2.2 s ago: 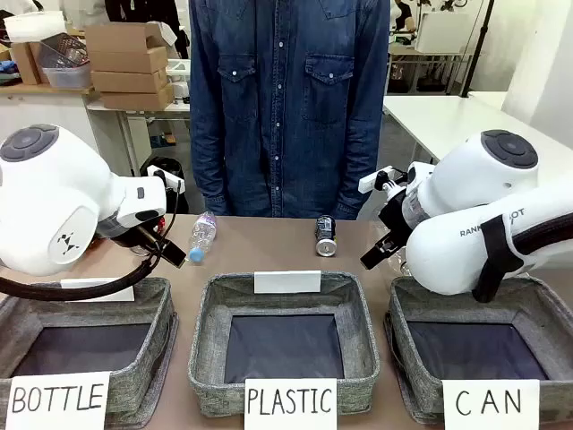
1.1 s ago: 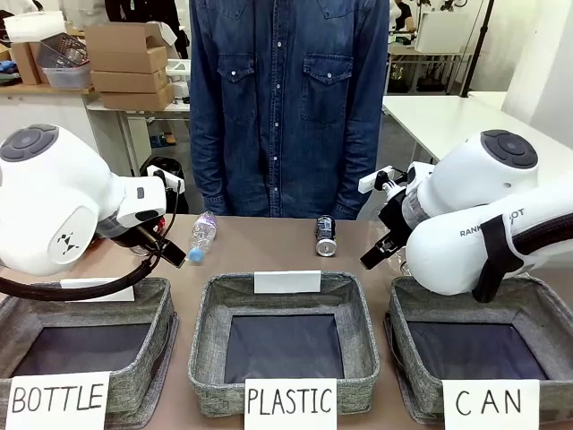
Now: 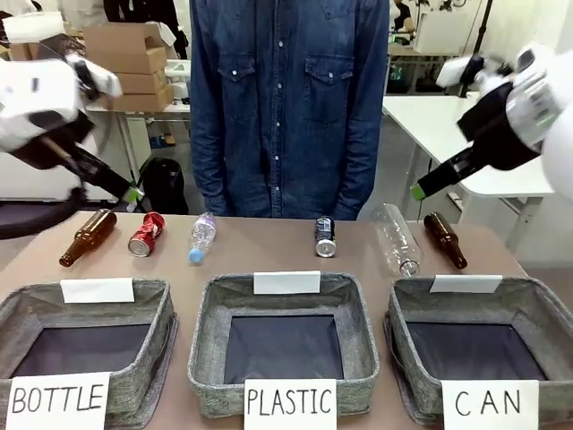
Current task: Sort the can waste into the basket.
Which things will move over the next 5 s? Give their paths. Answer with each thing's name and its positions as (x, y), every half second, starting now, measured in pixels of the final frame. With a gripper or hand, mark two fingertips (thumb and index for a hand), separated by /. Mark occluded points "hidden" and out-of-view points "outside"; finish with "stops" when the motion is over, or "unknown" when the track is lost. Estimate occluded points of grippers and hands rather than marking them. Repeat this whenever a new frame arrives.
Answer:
small plastic bottle with blue cap: (202, 236) (202, 236) (202, 236) (202, 236) (202, 236) (202, 236) (223, 186) (249, 122) (267, 94) (262, 197) (254, 321)
hand on the left: outside outside outside outside (243, 215)/(229, 221) (226, 204)/(214, 216) (231, 158)/(236, 171) (243, 105)/(268, 118) (252, 82)/(288, 100) (261, 175)/(278, 201) (270, 275)/(266, 304)
robot's left gripper: (132, 195)/(98, 171) (98, 197)/(93, 188) outside/(38, 176) (5, 131)/(44, 170) outside/(33, 164) stops
robot's right gripper: (453, 172)/(417, 190) (494, 182)/(467, 177) (532, 188)/(538, 137) (521, 189)/(522, 135) (525, 192)/(526, 138) (430, 187)/(406, 147) (392, 206)/(358, 177) (389, 201)/(356, 174) (427, 201)/(399, 167) (481, 214)/(459, 177) (433, 200)/(403, 173)

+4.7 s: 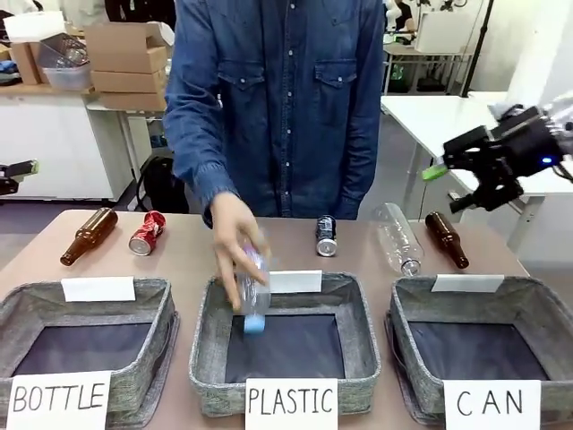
small plastic bottle with blue cap: (253, 285) (255, 346) (283, 344) stops
black can: (326, 236) (326, 236) (326, 236) (326, 236) (326, 236) (327, 236) (329, 236) (331, 236) (358, 216) (450, 216) (486, 243)
brown glass bottle: (90, 236) (90, 236) (90, 236) (90, 236) (90, 236) (90, 236) (90, 236) (89, 236) (149, 196) (253, 127) (263, 101)
hand on the left: (268, 254)/(265, 282) (272, 289)/(266, 319) (238, 185)/(230, 193) outside outside outside (203, 182)/(204, 194) (146, 215)/(126, 220) (163, 188)/(138, 205) (254, 113)/(254, 134) (256, 96)/(275, 108)
robot's right gripper: (452, 210)/(427, 178) (454, 201)/(425, 171) (430, 208)/(398, 181) (344, 221)/(308, 206) (342, 229)/(307, 223) (337, 238)/(304, 234) (331, 240)/(322, 239) (336, 243)/(322, 242) (345, 225)/(330, 224) (485, 230)/(476, 233) (531, 271)/(535, 280)

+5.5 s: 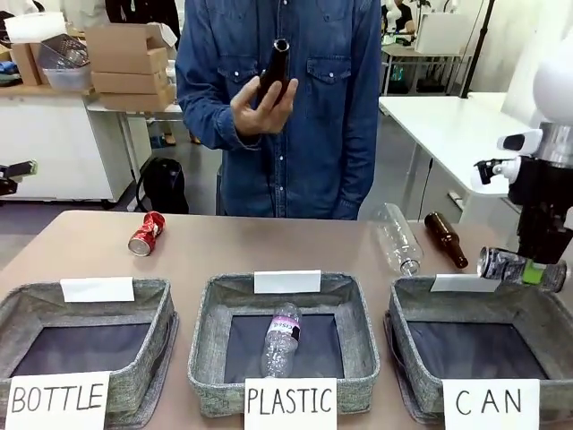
black can: (522, 270) (500, 329) (495, 338) stops
brown glass bottle: (274, 76) (142, 233) (91, 331) (69, 347) (63, 348) stops
brown glass bottle: (445, 238) (445, 238) (445, 238) (445, 238) (445, 238) (445, 238) (445, 238) (445, 238) (445, 238) (451, 231) (384, 158)
hand on the left: (258, 79)/(295, 82) (151, 224)/(133, 245) (105, 318)/(85, 343) (125, 283)/(96, 299) (216, 218)/(206, 227) outside outside outside outside outside outside
hand on the right: outside outside outside outside outside outside outside (332, 218)/(342, 223) (415, 216)/(441, 222) (437, 223)/(467, 227) (377, 152)/(393, 153)
robot's left gripper: outside/(34, 164) outside/(34, 164) outside/(34, 164) outside/(34, 164) outside/(34, 164) outside/(34, 165) outside/(34, 165) (56, 136)/(61, 162) (137, 183)/(110, 177) (142, 224)/(113, 215) (165, 236)/(138, 232)
robot's right gripper: (523, 260)/(534, 281) (518, 256)/(529, 279) (513, 265)/(525, 283) (509, 227)/(540, 194) (447, 186)/(458, 131) (466, 191)/(481, 135) stops

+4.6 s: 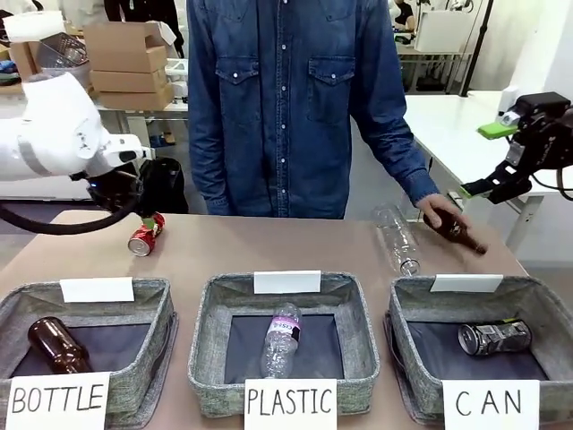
brown glass bottle: (453, 229) (358, 142) (285, 89) (286, 75) (271, 57) (227, 93) (152, 203) (125, 289) (104, 340) (97, 340) (97, 340)
dented red can: (147, 234) (147, 234) (146, 231) (127, 214) (83, 182) (56, 162) hidden hidden hidden hidden (141, 137)
hand on the left: outside outside outside (257, 163)/(263, 175) (251, 102)/(267, 115) (225, 99)/(235, 123) (173, 185)/(156, 225) (146, 270)/(119, 299) (170, 265)/(147, 282) (229, 182)/(221, 190) outside
hand on the right: (437, 225)/(467, 228) (356, 137)/(360, 140) (300, 88)/(266, 98) (306, 97)/(275, 104) (304, 127)/(281, 135) (316, 171)/(306, 178) (343, 219)/(349, 227) (339, 219)/(345, 227) (337, 219)/(343, 227) outside outside
robot's left gripper: (150, 227)/(121, 219) (164, 240)/(140, 236) (162, 243)/(145, 241) (150, 236)/(145, 235) (99, 194)/(99, 194) (72, 185)/(72, 185) outside outside outside (20, 133)/(20, 133) (214, 181)/(214, 181)
robot's right gripper: (466, 191)/(482, 136) (467, 191)/(482, 136) (466, 191)/(482, 136) (466, 191)/(482, 136) (467, 191)/(482, 136) (467, 191)/(482, 135) (467, 191)/(482, 135) (467, 190)/(482, 135) (467, 190)/(482, 135) (469, 189)/(483, 134) outside

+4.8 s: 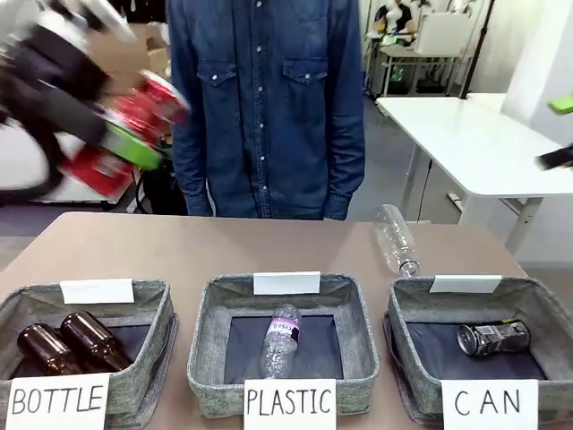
dented red can: (127, 134) (163, 141) (199, 147) (235, 153) (389, 178) (457, 252) (517, 292) (518, 286) (500, 368) stops
large clear plastic bottle: (397, 239) (397, 239) (397, 239) (397, 239) (385, 229) (295, 90) (293, 64) (295, 66) (295, 71) hidden (294, 103)
hand on the right: outside outside outside (370, 213)/(404, 221) outside outside (316, 84)/(271, 86) (321, 83)/(273, 88) (321, 84)/(273, 91) (319, 101)/(279, 117) (319, 98)/(280, 129)
robot's left gripper: (156, 165)/(156, 165) (214, 181)/(214, 181) (214, 181)/(214, 181) (260, 183)/(260, 183) (410, 216)/(410, 216) (459, 280)/(459, 280) (506, 318)/(506, 318) (520, 316)/(500, 280) (526, 323)/(507, 288) (536, 312)/(509, 271) (446, 242)/(415, 215)
robot's right gripper: (539, 163)/(552, 109) outside outside outside outside outside outside outside outside outside outside

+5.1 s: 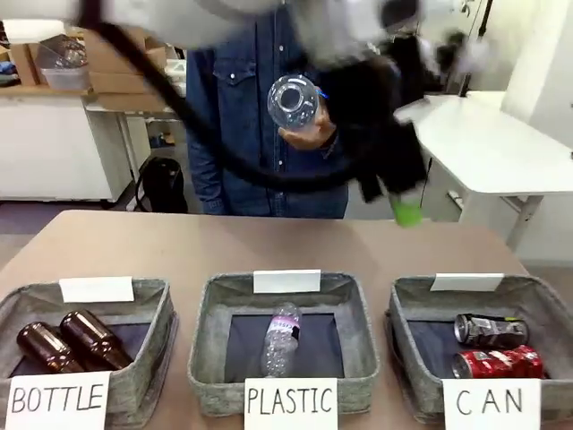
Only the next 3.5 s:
small plastic bottle with blue cap: (281, 344) (281, 344) (281, 344) (273, 341) (250, 329) (260, 327) stops
large clear plastic bottle: (294, 103) (300, 122) (296, 242) (282, 334) (283, 349) (288, 344) stops
hand on the right: (319, 97)/(279, 131) (314, 99)/(285, 146) (302, 209)/(303, 231) (289, 309)/(318, 337) (283, 311)/(312, 335) (292, 224)/(312, 254) (310, 222)/(323, 241) (328, 219)/(334, 228)
robot's left gripper: (410, 222)/(379, 201) (190, 172)/(190, 183) (7, 165)/(32, 218) (44, 173)/(63, 220) stops
robot's right gripper: outside (460, 170)/(456, 116) (427, 144)/(430, 81) stops

